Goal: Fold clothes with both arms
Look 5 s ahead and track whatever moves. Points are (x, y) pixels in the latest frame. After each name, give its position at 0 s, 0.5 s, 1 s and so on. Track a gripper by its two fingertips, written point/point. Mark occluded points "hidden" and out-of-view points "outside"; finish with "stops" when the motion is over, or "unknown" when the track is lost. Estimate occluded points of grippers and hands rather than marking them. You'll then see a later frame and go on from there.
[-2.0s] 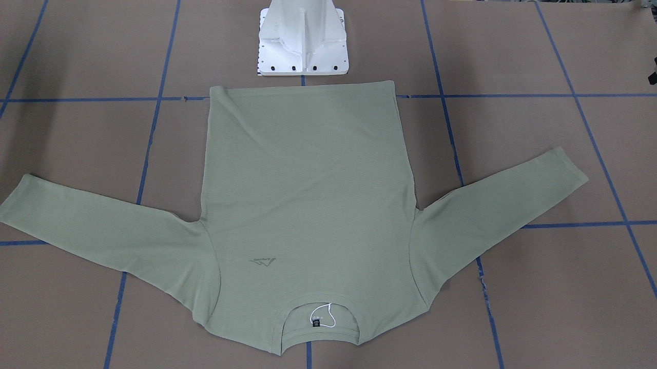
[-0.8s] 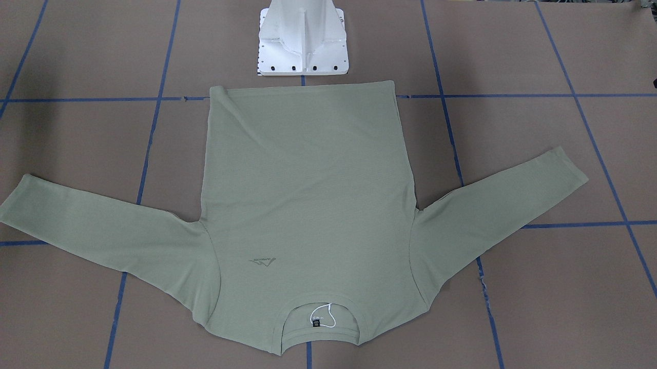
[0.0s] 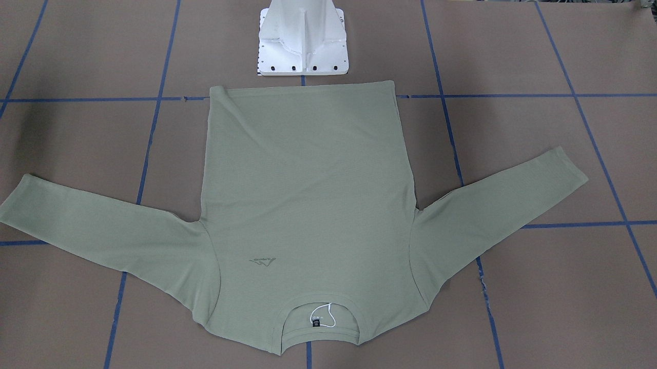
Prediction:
robot's right gripper: outside outside (9, 211)/outside (11, 212)/outside (14, 213)/outside (13, 214)/outside (13, 214)/outside (12, 213)/outside (11, 215)/outside (4, 216)/(3, 216) outside

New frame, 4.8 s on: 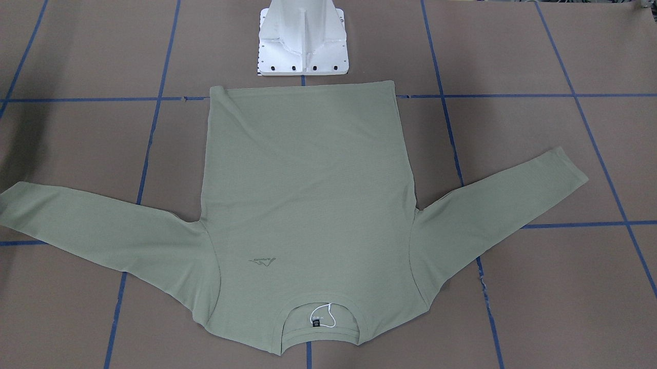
green long-sleeve shirt: (307, 219) (308, 219) (312, 219) (320, 219) (329, 218) (332, 218) stops
robot's right gripper: outside outside (49, 208)/(48, 208) (175, 210)/(173, 209) (284, 229)/(282, 229) (347, 212)/(345, 212) (381, 208)/(380, 207) (398, 204)/(396, 203) (426, 203)/(395, 196) (421, 222)/(372, 209) (303, 245)/(252, 241)

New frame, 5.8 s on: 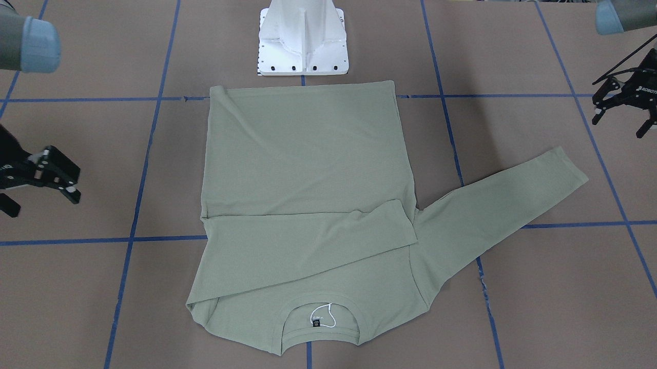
green long-sleeve shirt: (335, 217) (335, 217) (335, 217) (335, 217) (335, 217) (335, 217) (333, 217) (329, 218) (320, 219) (315, 219) (312, 219)
robot's left gripper: (636, 137)/(595, 124) (610, 146)/(574, 133) (590, 156)/(555, 143) (578, 159)/(547, 147) (569, 158)/(551, 150) (566, 156)/(554, 151) (552, 150)/(551, 150) (548, 169)/(547, 168) (499, 202)/(498, 201) (368, 209)/(367, 209) (268, 209)/(267, 209)
robot's right gripper: (78, 200)/(22, 212) (33, 176)/outside (31, 174)/outside (30, 175)/outside (30, 175)/outside (30, 175)/outside (28, 175)/outside outside outside outside outside

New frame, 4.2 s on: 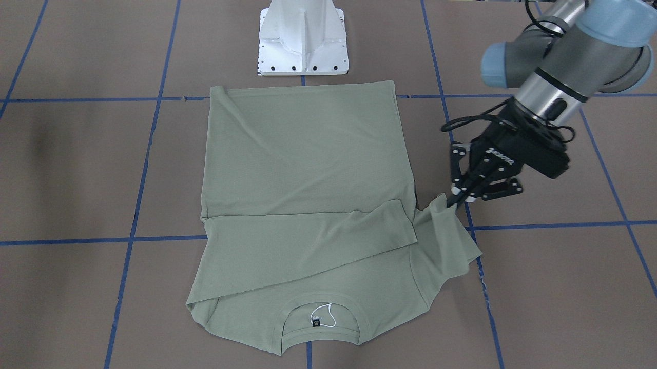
robot's left gripper: (455, 207)/(454, 207) (314, 216)/(312, 216) (252, 203)/(251, 203) (237, 197)/(217, 186) (269, 201)/(233, 182) (355, 193)/(316, 175) (418, 184)/(379, 161) (472, 184)/(435, 157) (476, 183)/(439, 155) stops
robot's right gripper: outside outside outside outside outside (95, 193)/(43, 206) (220, 219)/(174, 226) (283, 229)/(246, 232) (290, 231)/(263, 234) (289, 230)/(269, 232) (286, 232)/(270, 234)

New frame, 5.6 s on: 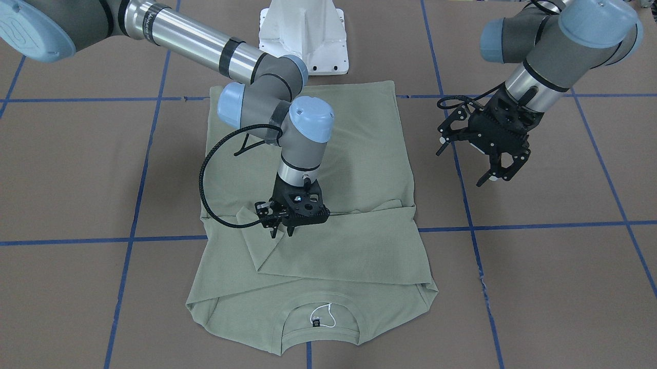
robot's left gripper: (476, 183)/(440, 155) (476, 183)/(439, 155) (476, 183)/(439, 155) (476, 183)/(439, 155) (475, 183)/(439, 155) (475, 183)/(439, 155) (475, 183)/(438, 155) (475, 182)/(438, 155) (475, 180)/(436, 155) (457, 144)/(419, 129) (425, 108)/(393, 98)
robot's right gripper: (288, 234)/(273, 236) (287, 235)/(272, 236) (287, 236)/(274, 237) (280, 237)/(275, 237) (274, 238)/(274, 239) (246, 244)/(245, 244) (221, 253)/(220, 253) (212, 258)/(210, 258) (238, 246)/(208, 251) (222, 172)/(182, 176) (226, 109)/(192, 109)

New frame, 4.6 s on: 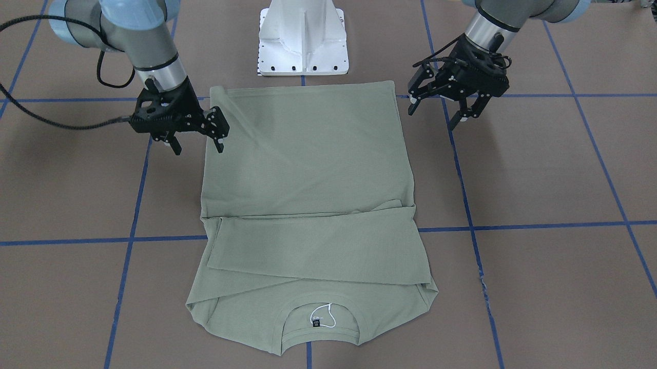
robot's left gripper: (449, 131)/(412, 117) (418, 102)/(388, 94) (405, 87)/(382, 86) (402, 87)/(381, 87) (396, 87)/(377, 87) (395, 87)/(376, 87) (393, 87)/(377, 87) (388, 87)/(381, 87) (385, 87)/(384, 87) (377, 73)/(376, 73) (368, 63)/(367, 63)
robot's right gripper: (221, 152)/(182, 154) (226, 100)/(194, 100) (228, 87)/(198, 87) (228, 86)/(198, 87) (228, 86)/(198, 87) (229, 86)/(199, 87) (229, 86)/(199, 87) (229, 86)/(199, 87) (229, 88)/(199, 88) (227, 92)/(203, 88) (227, 92)/(206, 88)

